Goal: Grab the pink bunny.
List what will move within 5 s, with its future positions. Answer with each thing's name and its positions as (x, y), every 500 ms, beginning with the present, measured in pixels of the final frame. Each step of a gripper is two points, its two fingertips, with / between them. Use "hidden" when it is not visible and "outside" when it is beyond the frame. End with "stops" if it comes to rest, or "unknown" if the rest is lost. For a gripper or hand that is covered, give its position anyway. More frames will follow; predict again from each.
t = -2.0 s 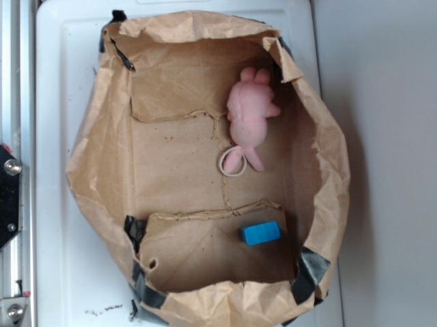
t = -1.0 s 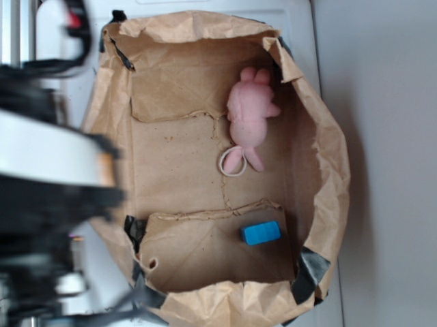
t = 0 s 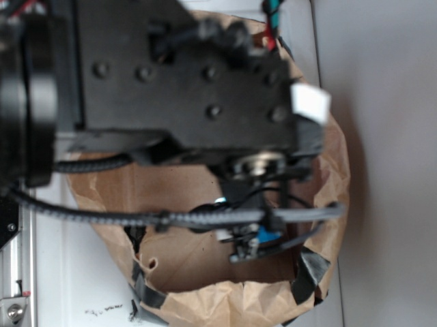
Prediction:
black robot gripper: (225, 233)/(224, 116) (209, 230)/(209, 133) (210, 230)/(210, 136) (227, 230)/(226, 133) (238, 214)/(231, 111) (236, 209)/(224, 98) (246, 207)/(207, 98) (257, 196)/(193, 101) (265, 178)/(183, 106) (276, 170)/(191, 110) (292, 167)/(208, 112)

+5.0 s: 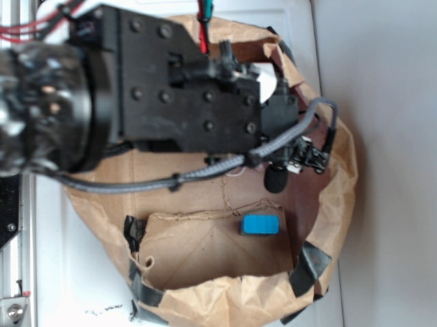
pink plush bunny: (250, 116) (250, 116) (250, 116) (255, 117) (261, 118) (267, 119) (271, 122) (265, 128) (244, 147) (222, 164) (199, 181)
black robot gripper: (292, 167)/(208, 112) (300, 176)/(221, 120) (295, 176)/(225, 119) (291, 164)/(232, 114) (286, 153)/(239, 109) (283, 143)/(247, 106) (284, 145)/(253, 109) (277, 160)/(247, 115) (247, 186)/(231, 126) (220, 203)/(211, 138) (193, 219)/(191, 150)

